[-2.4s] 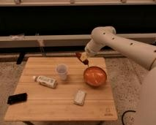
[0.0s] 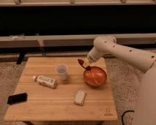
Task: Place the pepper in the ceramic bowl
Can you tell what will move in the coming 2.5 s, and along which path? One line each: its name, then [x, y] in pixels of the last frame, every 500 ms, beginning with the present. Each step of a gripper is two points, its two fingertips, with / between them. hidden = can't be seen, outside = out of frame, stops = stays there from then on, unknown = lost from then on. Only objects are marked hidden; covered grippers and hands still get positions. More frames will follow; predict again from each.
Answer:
dark red pepper: [84, 65] [83, 64] [83, 64] [87, 64] [90, 64] [91, 64]
robot's right gripper: [82, 66]/[87, 61] [82, 65]/[85, 62] [81, 66]/[86, 61] [85, 65]/[87, 62] [92, 63]/[92, 63] [90, 66]/[95, 61]

